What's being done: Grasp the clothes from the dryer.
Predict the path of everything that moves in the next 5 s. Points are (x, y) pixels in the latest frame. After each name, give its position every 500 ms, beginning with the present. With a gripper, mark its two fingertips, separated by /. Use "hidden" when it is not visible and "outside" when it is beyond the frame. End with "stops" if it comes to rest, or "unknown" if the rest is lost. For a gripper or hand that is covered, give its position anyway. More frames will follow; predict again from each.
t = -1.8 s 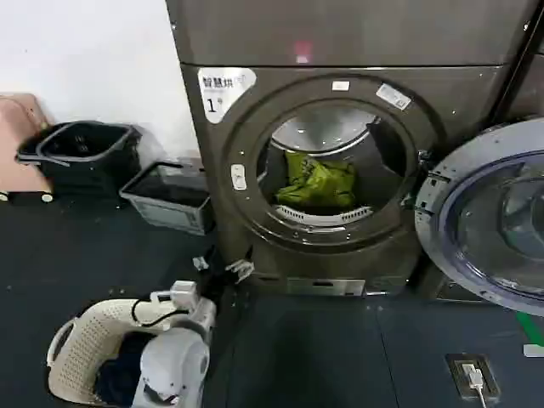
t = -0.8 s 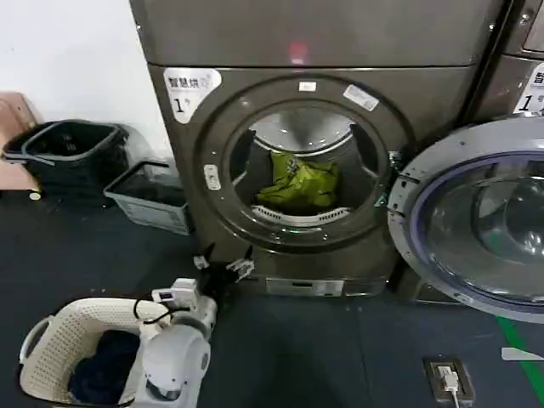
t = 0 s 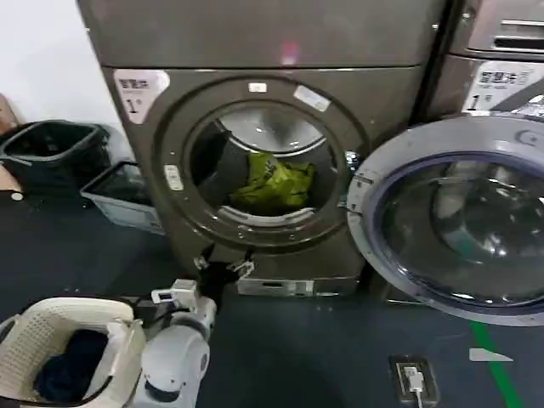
lime green garment: (273, 184) (259, 184) (256, 188) (254, 192) (255, 201) (252, 210) (252, 221) (252, 226) (252, 237) stops
black two-finger gripper: (213, 244)/(252, 247) (212, 247)/(252, 246) (214, 244)/(253, 245) (216, 241)/(254, 243) (215, 240)/(252, 243) (215, 241)/(252, 243) (215, 241)/(252, 243) (215, 241)/(253, 243) (216, 240)/(254, 243) (216, 239)/(255, 241) (224, 214)/(259, 218)

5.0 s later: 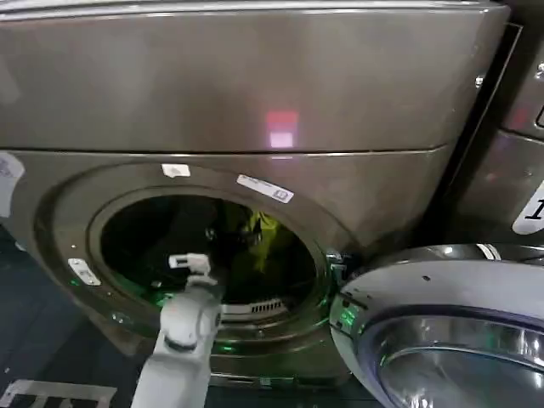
black two-finger gripper: (224, 214)/(259, 218) (228, 201)/(258, 205) (230, 208)/(258, 207) (233, 221)/(258, 212) (237, 243)/(260, 224) (238, 250)/(258, 229) (240, 249)/(252, 235) (243, 238)/(251, 233) (240, 224)/(247, 221) (233, 205)/(240, 206) (228, 204)/(235, 205)

